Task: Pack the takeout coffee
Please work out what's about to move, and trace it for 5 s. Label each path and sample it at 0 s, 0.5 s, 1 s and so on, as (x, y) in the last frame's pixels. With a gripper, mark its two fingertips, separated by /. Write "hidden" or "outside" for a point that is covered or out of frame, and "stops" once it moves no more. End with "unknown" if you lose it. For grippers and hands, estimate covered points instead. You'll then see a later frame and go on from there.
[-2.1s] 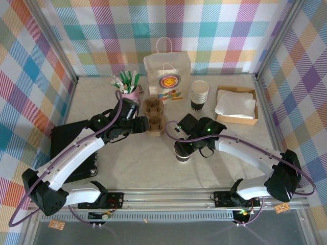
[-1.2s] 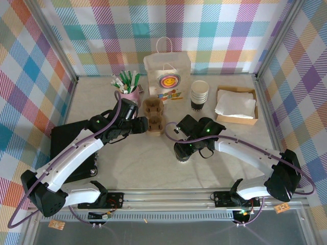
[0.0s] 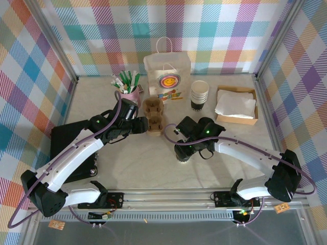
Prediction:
robot's left gripper: (133, 125)/(145, 124) (133, 125)/(145, 124) (133, 125)/(145, 124) (133, 125)/(145, 124) (133, 125)/(145, 124) (133, 125)/(145, 124) (133, 125)/(145, 124) (133, 125)/(145, 124) (136, 125)/(146, 125) (161, 136)/(168, 136) (168, 142)/(172, 142)
robot's right gripper: (180, 152)/(190, 145) (181, 150)/(190, 143) (180, 152)/(190, 145) (180, 151)/(190, 144) (180, 152)/(190, 145) (180, 152)/(190, 145) (180, 153)/(191, 145) (179, 152)/(191, 143) (177, 146)/(190, 138) (197, 145)/(201, 144) (198, 150)/(200, 150)

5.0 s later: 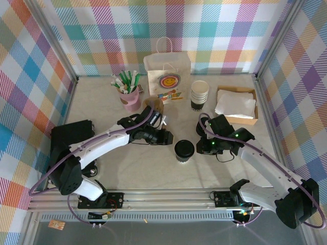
robot's left gripper: (168, 142)/(172, 142) (168, 148)/(173, 147) (169, 148)/(173, 148) (170, 149)/(174, 149) (171, 149)/(175, 149) (171, 149)/(175, 149) (172, 150)/(174, 149) (172, 150)/(174, 150) (170, 149)/(173, 148) (170, 145)/(174, 144) (165, 152)/(169, 151)
robot's right gripper: (198, 149)/(200, 150) (195, 149)/(197, 149) (194, 149)/(195, 149) (193, 149)/(195, 149) (193, 150)/(195, 150) (192, 150)/(194, 150) (192, 150)/(194, 150) (191, 149)/(193, 150) (191, 149)/(194, 149) (191, 147)/(195, 147) (183, 139)/(189, 140)

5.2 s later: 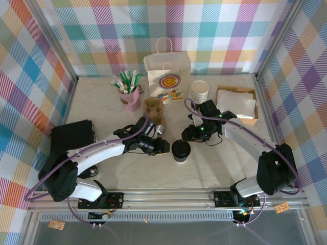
black paper coffee cup: (181, 152) (181, 154) (181, 156) (181, 157) (179, 159) (179, 159) (179, 159) (178, 158) stops
black plastic cup lid: (181, 149) (182, 150) (182, 151) (182, 153) (179, 157) (179, 157) (179, 156) (178, 155) stops
robot's left gripper: (166, 152)/(170, 151) (170, 151)/(174, 150) (171, 149)/(175, 148) (171, 147)/(176, 146) (168, 144)/(173, 144) (166, 146)/(171, 146) (164, 150)/(169, 150) (162, 154)/(166, 153) (161, 155)/(165, 155) (162, 153)/(166, 153) (163, 152)/(168, 151)
robot's right gripper: (182, 140)/(187, 140) (184, 142)/(188, 142) (187, 147)/(192, 148) (188, 149)/(193, 150) (190, 154)/(194, 155) (189, 159)/(192, 159) (188, 157)/(191, 158) (187, 154)/(190, 155) (185, 150)/(189, 150) stops

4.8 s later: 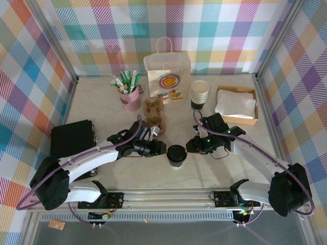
robot's left gripper: (163, 152)/(167, 151) (163, 153)/(168, 153) (164, 154)/(168, 153) (164, 155)/(168, 154) (164, 155)/(168, 154) (163, 152)/(167, 151) (161, 153)/(167, 152) (159, 149)/(167, 148) (137, 131)/(153, 131) (126, 131)/(144, 131) (125, 131)/(144, 131)
robot's right gripper: (186, 151)/(189, 151) (186, 153)/(189, 154) (185, 153)/(188, 154) (184, 154)/(187, 155) (185, 154)/(188, 154) (185, 150)/(189, 151) (186, 147)/(191, 147) (181, 144)/(190, 141) (171, 155)/(180, 141) (172, 158)/(180, 143) (172, 159)/(180, 144)

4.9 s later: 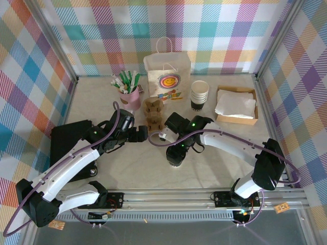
black paper coffee cup: (176, 156) (176, 156) (176, 156) (176, 156) (176, 156) (176, 156) (176, 156) (176, 156) (179, 155) (186, 152) (198, 148)
black plastic cup lid: (176, 153) (176, 153) (176, 153) (176, 153) (176, 153) (176, 153) (176, 153) (176, 153) (179, 152) (185, 149) (198, 145)
robot's left gripper: (125, 131)/(144, 131) (125, 130)/(143, 131) (125, 131)/(143, 131) (125, 131)/(143, 131) (124, 130)/(143, 130) (124, 130)/(143, 130) (126, 130)/(144, 130) (126, 130)/(144, 130) (126, 130)/(144, 130) (128, 129)/(146, 129) (133, 123)/(151, 124)
robot's right gripper: (172, 159)/(180, 144) (173, 158)/(181, 143) (172, 159)/(181, 145) (173, 160)/(181, 147) (174, 159)/(181, 147) (174, 158)/(180, 147) (175, 158)/(182, 147) (175, 159)/(182, 147) (175, 158)/(182, 148) (180, 156)/(188, 146) (194, 149)/(205, 143)

